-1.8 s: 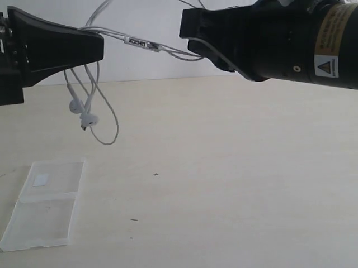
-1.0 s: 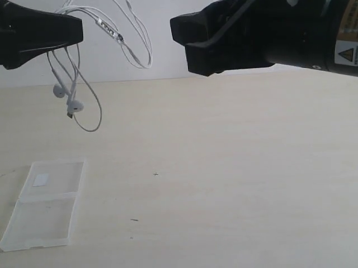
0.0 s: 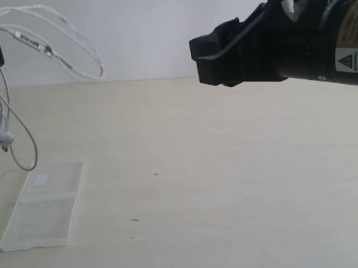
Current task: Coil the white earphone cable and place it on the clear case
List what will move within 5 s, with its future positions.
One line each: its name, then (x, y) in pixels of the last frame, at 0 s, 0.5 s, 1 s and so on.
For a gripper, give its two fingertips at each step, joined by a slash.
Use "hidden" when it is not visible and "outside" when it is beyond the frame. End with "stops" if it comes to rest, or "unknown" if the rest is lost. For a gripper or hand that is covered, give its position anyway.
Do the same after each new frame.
white earphone cable: (37, 78) (30, 123) (17, 144) (12, 142) (38, 170) (2, 99) (13, 95) (12, 103) (21, 96) (23, 66) (20, 34)
left gripper: (2, 56)/(1, 54) (9, 101)/(7, 98) (13, 128)/(11, 125) outside (22, 146)/(21, 143) outside outside outside outside outside outside
right gripper: (191, 50)/(199, 71) (198, 57)/(203, 75) (202, 62)/(206, 79) stops

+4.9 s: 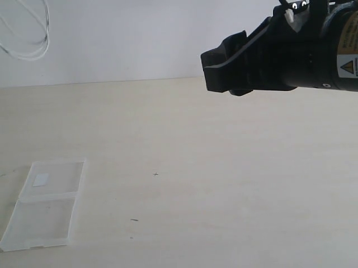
white earphone cable: (20, 35) (20, 33) (20, 32) (20, 30) hidden hidden hidden hidden (32, 161) (26, 167) (19, 173)

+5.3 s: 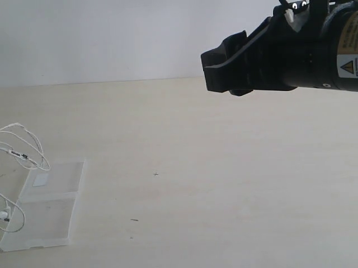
white earphone cable: (15, 176) (19, 189) (29, 193) (34, 195) (37, 197) (40, 198) (32, 202) (28, 202) stops
left gripper: outside (15, 176)/(12, 173) (35, 179)/(33, 177) (43, 178)/(35, 174) (49, 176)/(33, 170) (54, 174)/(31, 166) (54, 169)/(33, 161) (36, 165)/(24, 164) (13, 160)/(11, 171) outside outside

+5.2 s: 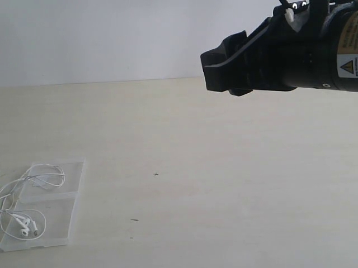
right gripper: (202, 63)/(206, 79) (202, 63)/(206, 79) (202, 63)/(206, 79) (202, 63)/(206, 79) (202, 63)/(206, 79) (202, 63)/(206, 79) (202, 63)/(206, 79) (219, 49)/(227, 69) (243, 27)/(258, 53) outside outside

